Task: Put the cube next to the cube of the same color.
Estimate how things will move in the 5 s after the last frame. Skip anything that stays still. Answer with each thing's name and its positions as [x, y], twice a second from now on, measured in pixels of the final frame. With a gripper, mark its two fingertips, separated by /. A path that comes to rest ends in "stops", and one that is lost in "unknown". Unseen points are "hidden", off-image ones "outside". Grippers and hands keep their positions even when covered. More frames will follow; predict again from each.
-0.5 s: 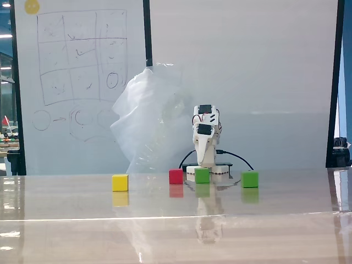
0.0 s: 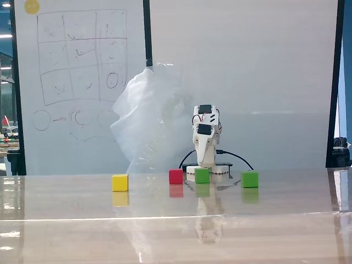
white robot gripper: [200, 164]/[201, 165] [200, 164]/[201, 165] [200, 164]/[201, 165] [200, 164]/[201, 165] [200, 164]/[201, 165] [200, 164]/[201, 165] [200, 162]/[201, 163] [200, 153]/[201, 154] [202, 154]/[202, 159] [203, 160]/[203, 165] [202, 179]/[202, 178]

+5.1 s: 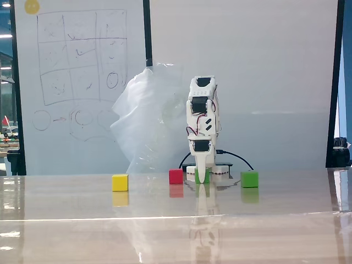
green cube: [202, 175] [213, 162] [224, 149] [230, 152] [234, 166] [238, 179] stops
white robot gripper: [202, 183]/[202, 180] [213, 169]/[212, 168] [224, 155]/[222, 155] [231, 157]/[228, 158] [236, 171]/[232, 171] [241, 184]/[237, 184] [224, 173]/[222, 173] [208, 161]/[208, 162] [198, 156]/[199, 157] [199, 159]/[200, 160] [199, 163]/[200, 164]

